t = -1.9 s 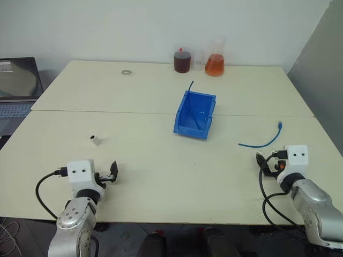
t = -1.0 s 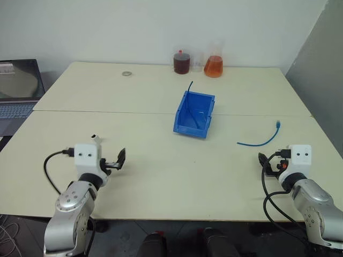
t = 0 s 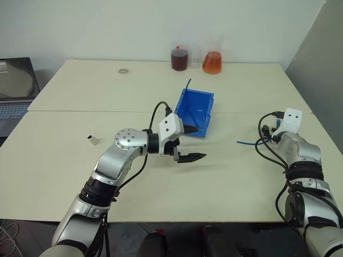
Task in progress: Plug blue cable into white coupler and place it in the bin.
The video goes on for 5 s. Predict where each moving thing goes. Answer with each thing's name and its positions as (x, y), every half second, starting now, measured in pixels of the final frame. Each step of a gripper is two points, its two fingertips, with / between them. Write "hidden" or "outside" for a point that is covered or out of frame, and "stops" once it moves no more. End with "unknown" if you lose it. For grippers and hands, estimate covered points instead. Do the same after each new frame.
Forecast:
blue ethernet cable: (264, 139) (271, 146) (278, 154) (243, 162) (203, 166) (180, 169) (180, 170) (183, 169) (188, 158) (214, 109) (240, 72)
left gripper: (207, 155)/(199, 130) (191, 157)/(180, 135) (175, 160)/(161, 140) (150, 175)/(129, 162) (140, 186)/(114, 178) (135, 189)/(110, 181) (140, 180)/(129, 162) (148, 172)/(144, 153) (153, 165)/(151, 154) (173, 134)/(171, 128) (195, 110)/(192, 108)
right gripper: (265, 126)/(282, 130) (265, 133)/(276, 134) (265, 139)/(269, 138) (222, 152)/(224, 147) (182, 162)/(185, 150) (165, 169)/(169, 150) (192, 169)/(194, 149) (202, 167)/(206, 147) (204, 166)/(210, 147) (202, 158)/(207, 143) (200, 145)/(206, 135)

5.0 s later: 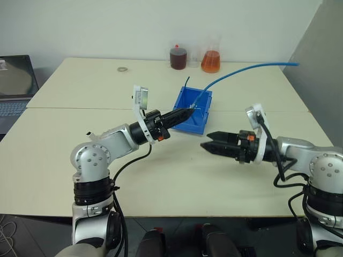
blue ethernet cable: (240, 72) (256, 82) (253, 81) (258, 80) (258, 80) (256, 81) (250, 81) (247, 81) (247, 81) (247, 81) (248, 77)
white coupler: (92, 137) (93, 137) (93, 137) (92, 137) (92, 137) (94, 136) hidden hidden hidden hidden (126, 114)
left gripper: (195, 110)/(192, 108) (197, 126)/(195, 124) (196, 128)/(194, 127) (198, 130)/(196, 128) (194, 136)/(191, 132) (167, 143)/(153, 140) (126, 139)/(104, 145) (107, 133)/(85, 146) (104, 133)/(86, 145) (99, 135)/(90, 141) (124, 117)/(116, 118)
right gripper: (200, 145)/(206, 135) (198, 119)/(205, 116) (193, 124)/(197, 121) (194, 124)/(197, 122) (195, 124)/(198, 123) (196, 124)/(199, 123) (194, 123)/(196, 122) (192, 122)/(194, 121) (192, 122)/(194, 121) (193, 121)/(195, 120) (194, 118)/(196, 117)

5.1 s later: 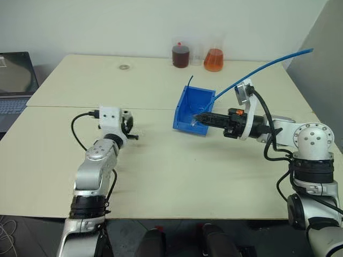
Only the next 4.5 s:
blue ethernet cable: (248, 77) (249, 77) (231, 118) (217, 152) (219, 157) (217, 160) (215, 164) (211, 162) (215, 112) (193, 84)
white coupler: (126, 114) (178, 153) (184, 160) (189, 167) (188, 168) (187, 167) (186, 169) (184, 169) (185, 143) (190, 118)
left gripper: (130, 113)/(123, 112) (182, 158)/(178, 150) (188, 165)/(184, 157) (192, 171)/(189, 163) (191, 173)/(188, 164) (190, 172)/(186, 164) (189, 173)/(186, 165) (187, 173)/(184, 165) (182, 161)/(174, 140) (175, 133)/(158, 120)
right gripper: (194, 117)/(196, 116) (194, 122)/(196, 120) (189, 143)/(191, 140) (185, 161)/(186, 156) (186, 165)/(187, 160) (185, 164)/(185, 159) (184, 166)/(184, 161) (182, 167)/(182, 162) (182, 136)/(183, 133) (188, 100)/(189, 97)

